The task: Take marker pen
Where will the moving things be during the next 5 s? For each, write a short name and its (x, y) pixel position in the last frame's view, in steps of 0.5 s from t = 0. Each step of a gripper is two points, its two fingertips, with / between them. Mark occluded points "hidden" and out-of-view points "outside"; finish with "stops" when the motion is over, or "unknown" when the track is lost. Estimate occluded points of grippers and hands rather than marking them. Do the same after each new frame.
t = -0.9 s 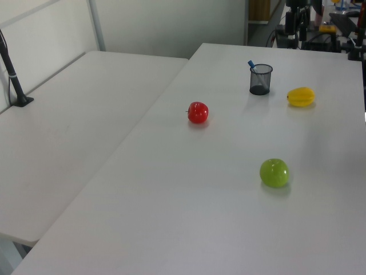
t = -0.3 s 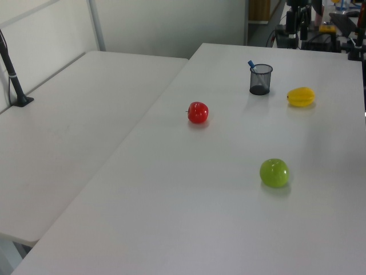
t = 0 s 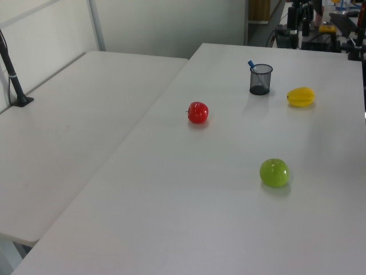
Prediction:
blue and white marker pen: (258, 74) (258, 74) (258, 74) (258, 74) (258, 74) (258, 74) (258, 74) (258, 74) (258, 68) (264, 48) (278, 49)
gripper: (305, 36)/(294, 41) (304, 25)/(292, 30) (287, 26)/(274, 31) (271, 37)/(257, 43) (265, 42)/(252, 48) (261, 46)/(250, 52) (255, 59)/(247, 64) (252, 60)/(250, 62) (252, 54)/(250, 55) (259, 28)/(257, 29) (270, 31)/(268, 32)

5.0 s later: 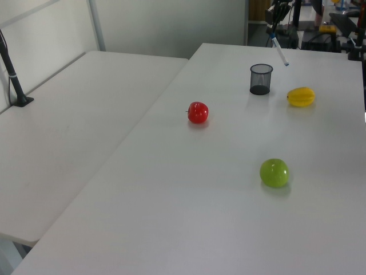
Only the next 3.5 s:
blue and white marker pen: (279, 49) (289, 68) (294, 90) (293, 109) (287, 124) (282, 133) (281, 130) (281, 126)
gripper: (271, 32)/(269, 33) (275, 55)/(273, 56) (276, 80)/(275, 82) (274, 100)/(273, 102) (268, 115)/(267, 117) (263, 124)/(262, 127) (262, 123)/(259, 131) (268, 91)/(261, 102)

